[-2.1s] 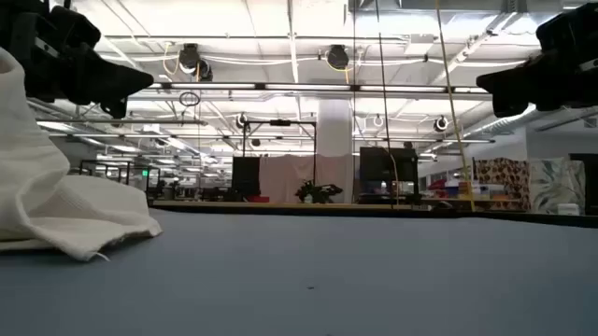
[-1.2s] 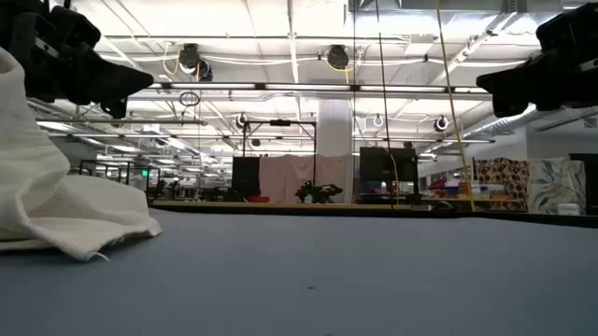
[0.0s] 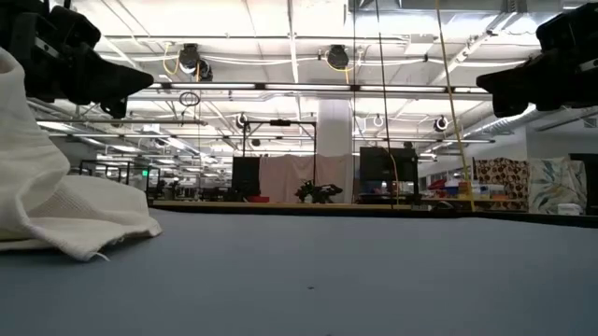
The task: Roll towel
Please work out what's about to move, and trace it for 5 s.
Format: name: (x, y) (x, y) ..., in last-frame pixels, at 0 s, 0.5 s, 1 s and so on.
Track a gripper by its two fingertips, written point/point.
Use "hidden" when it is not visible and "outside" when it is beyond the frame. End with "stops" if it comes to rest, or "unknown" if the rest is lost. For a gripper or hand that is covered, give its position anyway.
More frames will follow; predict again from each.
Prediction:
robot's right gripper: (476, 81)/(476, 81) (476, 81)/(476, 81) (476, 81)/(476, 81) (476, 81)/(476, 81) (476, 81)/(476, 81) (476, 81)/(476, 81) (476, 81)/(476, 81) (474, 73)/(474, 73) (474, 22)/(474, 22) outside outside

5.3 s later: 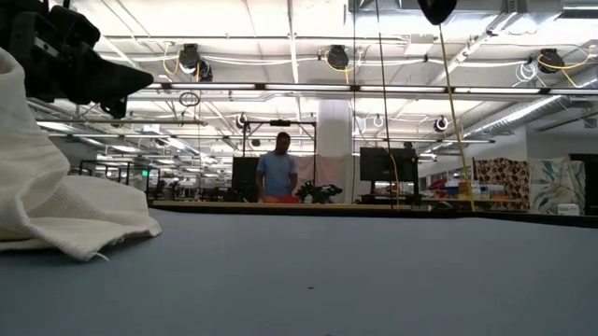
cream plaid towel: (54, 182) (54, 182) (54, 182) (54, 182) (54, 182) (55, 189) (58, 199) (74, 178) (92, 149) (109, 126) (114, 123)
robot's left gripper: (151, 80)/(149, 79) (151, 72)/(150, 70) outside outside outside (88, 128)/(47, 100) (54, 227)/outside (130, 115)/(125, 113) outside outside outside
robot's right gripper: outside (375, 10)/(375, 10) (330, 40)/(330, 40) (302, 105)/(302, 105) (256, 129)/(256, 129) (254, 141)/(254, 141) (260, 151)/(260, 151) (268, 163)/(268, 163) (302, 195)/(302, 195) (231, 73)/(238, 85) (227, 69)/(238, 82)

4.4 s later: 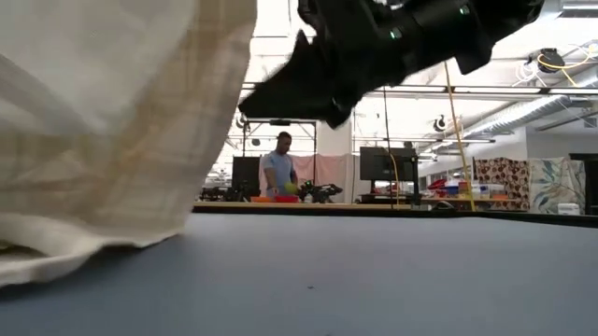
cream plaid towel: (107, 126) (113, 124) (132, 126) (153, 132) (168, 137) (172, 140) (177, 142) (180, 144) (173, 153) (154, 174) (148, 182)
robot's left gripper: outside outside outside outside outside outside (303, 3)/(303, 1) (302, 10)/(302, 8) (273, 67)/(269, 59) (250, 101)/(247, 97) (218, 129)/(212, 116)
robot's right gripper: (240, 100)/(245, 107) (229, 68)/(246, 84) (288, 7)/(288, 8) (358, 85)/(358, 85) (413, 112)/(409, 118) outside/(343, 10) (298, 14)/(310, 24) (305, 24)/(312, 27) (317, 34)/(318, 34) (304, 94)/(304, 94) (319, 128)/(319, 128)

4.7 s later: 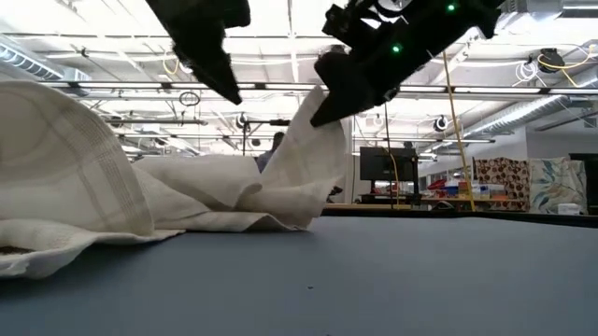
cream plaid towel: (145, 183) (150, 182) (156, 180) (159, 185) (159, 185) (159, 185) (178, 177) (235, 156) (235, 185) (228, 189) (228, 189)
robot's left gripper: (239, 103)/(236, 92) (214, 132)/(206, 113) (214, 171)/(213, 167) (201, 123)/(210, 117) (243, 120)/(239, 110) (263, 171)/(263, 174) (250, 100)/(249, 99) (174, 62)/(174, 59) (206, 74)/(199, 61) (220, 175)/(210, 179) (226, 211)/(221, 215)
robot's right gripper: (314, 121)/(314, 121) (321, 124)/(321, 124) (330, 96)/(330, 96) (358, 107)/(358, 107) (355, 107)/(355, 107) (354, 108)/(354, 108) (367, 108)/(367, 108) (480, 76)/(480, 77) (412, 87)/(412, 87) (407, 114)/(407, 114) (406, 113)/(406, 113)

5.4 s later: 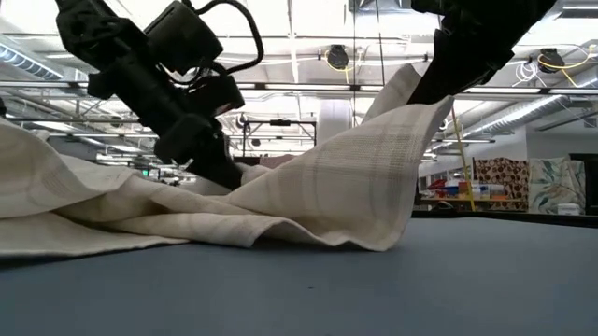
cream plaid towel: (228, 189) (241, 177) (264, 165) (267, 170) (267, 173) (263, 175) (264, 179) (262, 179) (261, 180) (244, 168) (299, 140)
robot's left gripper: (250, 191)/(250, 192) (239, 106)/(239, 106) (254, 75)/(254, 75) (270, 107)/(270, 107) (262, 131)/(262, 131) (264, 116)/(264, 116) (270, 103)/(270, 103) (272, 96)/(271, 95) (278, 101)/(278, 101) (304, 67)/(304, 67) outside
robot's right gripper: (405, 112)/(405, 112) (432, 111)/(432, 111) (471, 63)/(471, 63) (457, 59)/(457, 59) (458, 61)/(458, 61) (456, 73)/(456, 73) (491, 89)/(491, 91) (483, 102)/(482, 102) (491, 132)/(491, 132) (462, 113)/(462, 113) outside

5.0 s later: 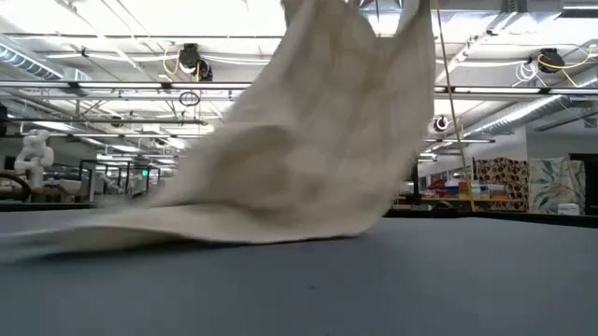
cream plaid towel: (299, 140) (371, 84) (325, 84) (321, 94) (314, 98) (305, 100) (296, 102) (320, 106) (346, 112) (339, 120) (330, 125)

